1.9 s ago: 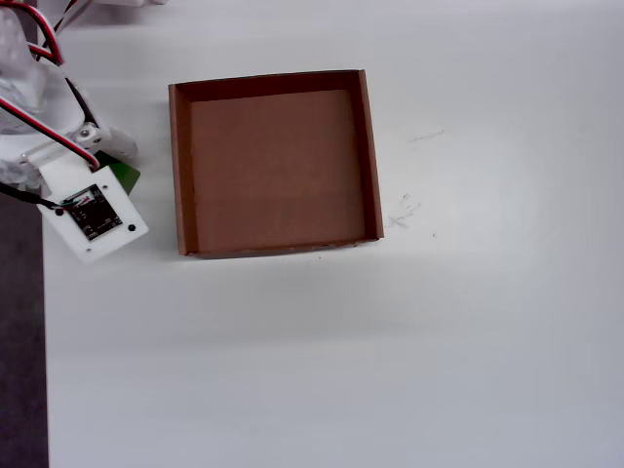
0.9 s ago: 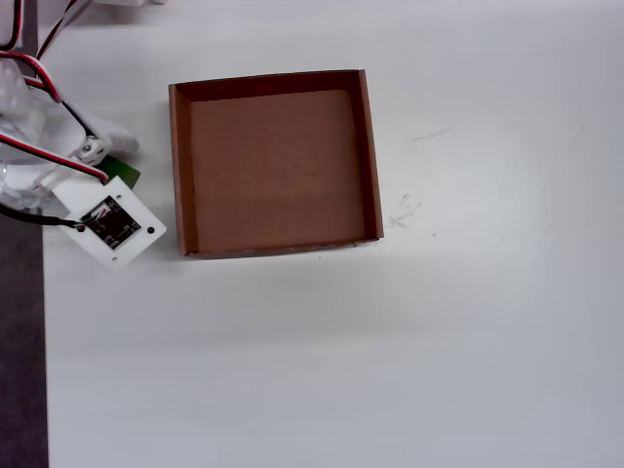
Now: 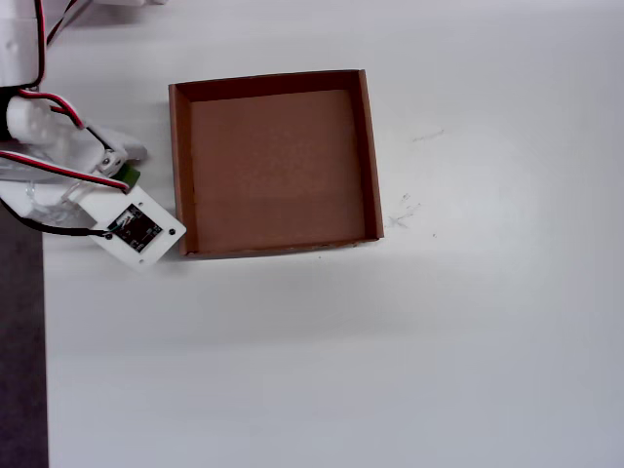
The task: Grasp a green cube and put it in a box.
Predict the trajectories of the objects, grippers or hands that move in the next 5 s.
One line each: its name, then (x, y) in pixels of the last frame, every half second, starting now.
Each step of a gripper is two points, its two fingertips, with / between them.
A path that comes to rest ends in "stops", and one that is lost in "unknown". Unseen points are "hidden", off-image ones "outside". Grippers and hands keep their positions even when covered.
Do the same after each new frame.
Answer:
green cube: (113, 177) (113, 177) (112, 185) hidden (188, 140) (228, 147) stops
white robot gripper: (145, 155)/(97, 199) (137, 162)/(99, 200) (132, 170)/(99, 202) (121, 132)/(86, 164) (192, 126)/(159, 159) (245, 130)/(213, 163) (250, 126)/(219, 158) (253, 119)/(216, 158) (258, 111)/(216, 162) (246, 115)/(198, 174) (148, 97)/(92, 117)

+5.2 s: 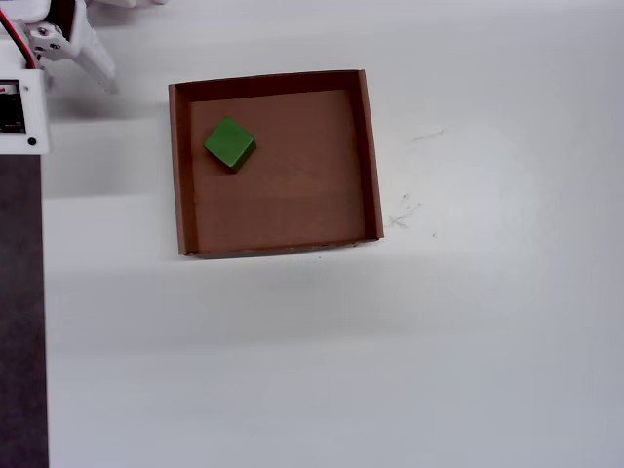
white robot gripper: (116, 92)/(57, 98) (126, 88)/(77, 80) stops

